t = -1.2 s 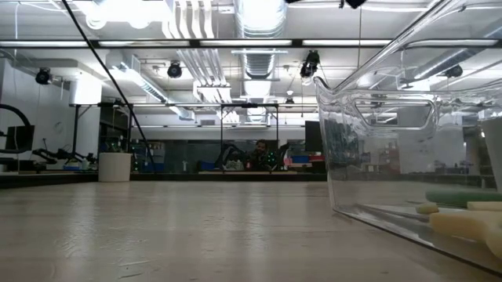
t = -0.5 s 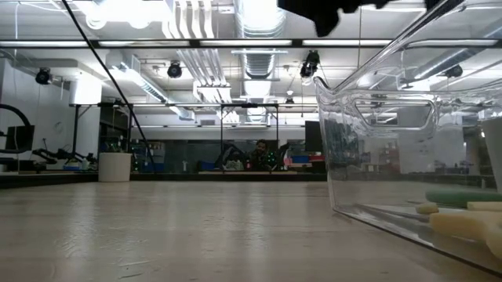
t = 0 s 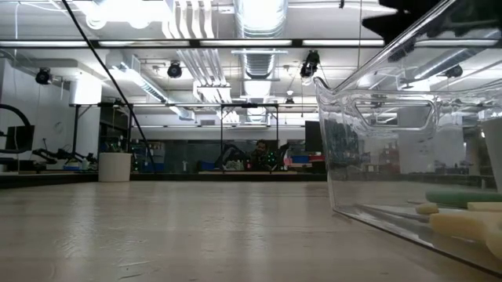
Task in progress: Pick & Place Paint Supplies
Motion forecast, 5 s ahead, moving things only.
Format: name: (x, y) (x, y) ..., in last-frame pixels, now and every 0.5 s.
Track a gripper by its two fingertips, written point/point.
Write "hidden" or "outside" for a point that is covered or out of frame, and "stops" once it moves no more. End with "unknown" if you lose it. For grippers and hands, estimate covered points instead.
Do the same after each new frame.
robot's left gripper: outside outside outside outside outside (200, 5)/outside (136, 42)/(113, 12) (120, 58)/(94, 32) (113, 55)/(80, 29) stops
robot's right gripper: (373, 1)/(359, 21) (419, 32)/(398, 50) (443, 39)/(416, 55) (442, 44)/(415, 60) (442, 45)/(415, 58) (442, 46)/(415, 57) (442, 46)/(415, 57) (442, 46)/(415, 57) (442, 48)/(414, 55) (441, 44)/(414, 53) (439, 18)/(413, 30)

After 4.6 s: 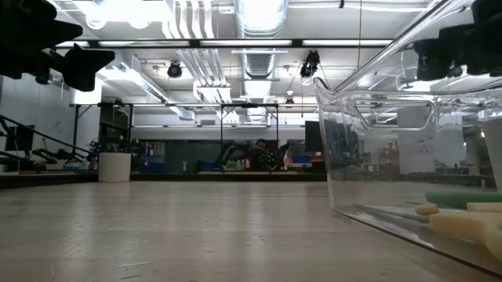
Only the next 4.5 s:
robot's right gripper: (441, 36)/(414, 46) (438, 22)/(412, 34) outside/(409, 9) outside/(410, 1) outside/(410, 1) outside/(403, 17) (435, 17)/(408, 34) (448, 0)/(419, 19) (448, 7)/(419, 24) (448, 7)/(419, 24)

